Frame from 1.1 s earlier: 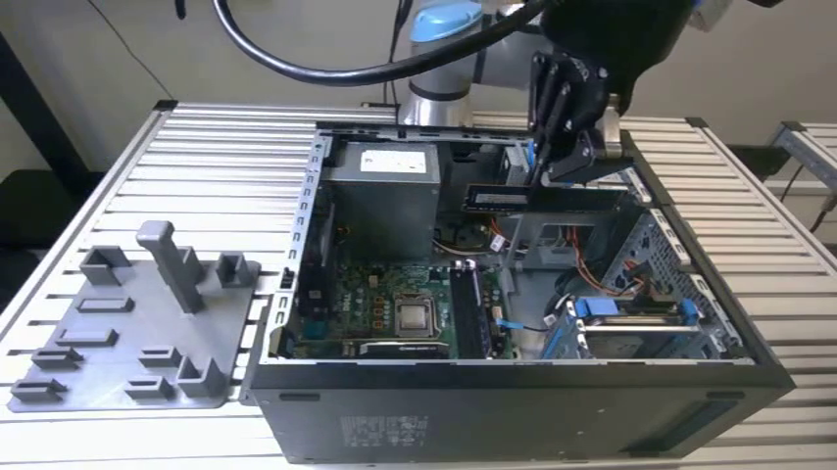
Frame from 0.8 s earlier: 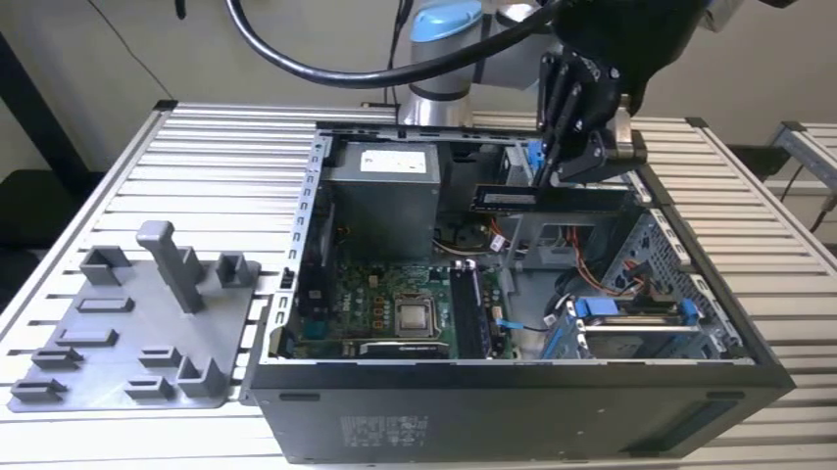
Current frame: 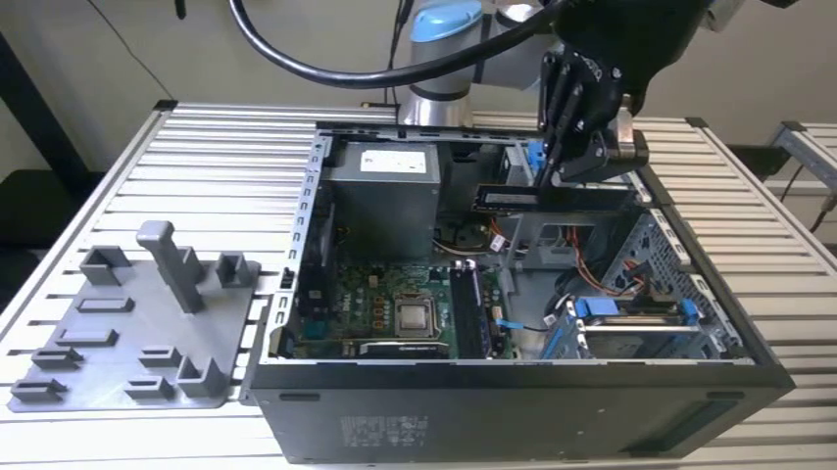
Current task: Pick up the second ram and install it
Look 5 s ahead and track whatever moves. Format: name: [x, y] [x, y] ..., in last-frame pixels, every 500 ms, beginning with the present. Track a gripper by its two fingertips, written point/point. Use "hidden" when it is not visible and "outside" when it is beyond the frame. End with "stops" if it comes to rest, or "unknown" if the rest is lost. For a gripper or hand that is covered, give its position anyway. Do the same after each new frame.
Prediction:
RAM stick: [553, 200] [545, 188] [537, 176] [529, 164] [521, 153] [517, 143] [513, 133] stops
gripper: [548, 193]/[550, 197] [538, 185]/[539, 189] [528, 170]/[529, 173] [520, 156]/[521, 159] [513, 144]/[514, 146] [507, 132]/[508, 135] [502, 123]/[503, 125] [502, 124]/[503, 126] stops

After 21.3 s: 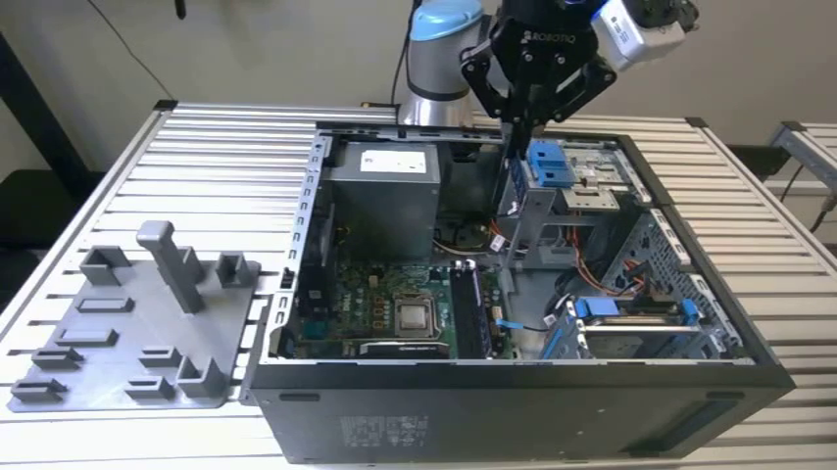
RAM stick: [515, 164] [515, 172] [515, 179] [515, 184] [514, 186] [514, 187] [514, 187] [514, 187] [512, 192] [511, 198] [509, 205]
gripper: [515, 149]/[511, 149] [515, 156]/[511, 156] [516, 166]/[511, 166] [515, 171]/[511, 171] [515, 173]/[511, 173] [515, 174]/[510, 174] [515, 174]/[510, 174] [515, 174]/[510, 174] [514, 177]/[510, 177] [512, 185]/[508, 184] [511, 192]/[507, 192]

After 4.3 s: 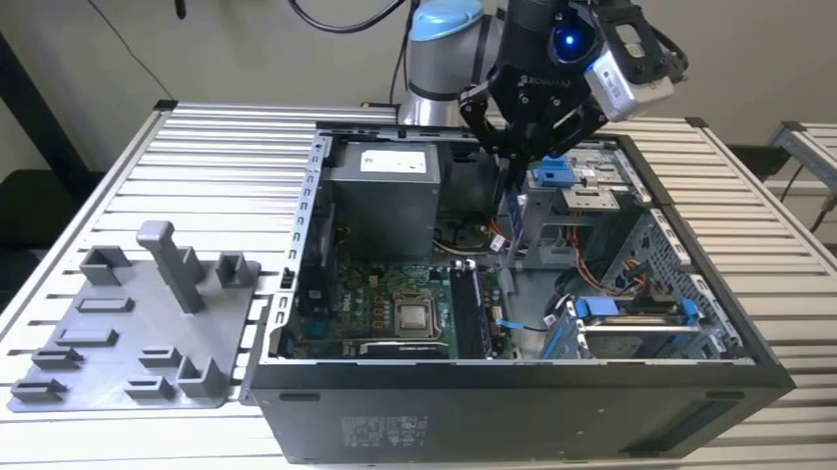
RAM stick: [511, 196] [509, 202] [508, 208] [506, 214] [504, 221] [501, 227] [498, 234] [496, 240] [491, 246] [488, 251] [486, 253]
gripper: [513, 181]/[509, 181] [511, 189]/[507, 189] [510, 196]/[506, 196] [512, 200]/[507, 200] [505, 206]/[501, 206] [503, 211]/[499, 211] [501, 217]/[497, 217] [497, 222]/[493, 222] [493, 228]/[489, 228] [489, 233]/[485, 233] [485, 236]/[482, 236]

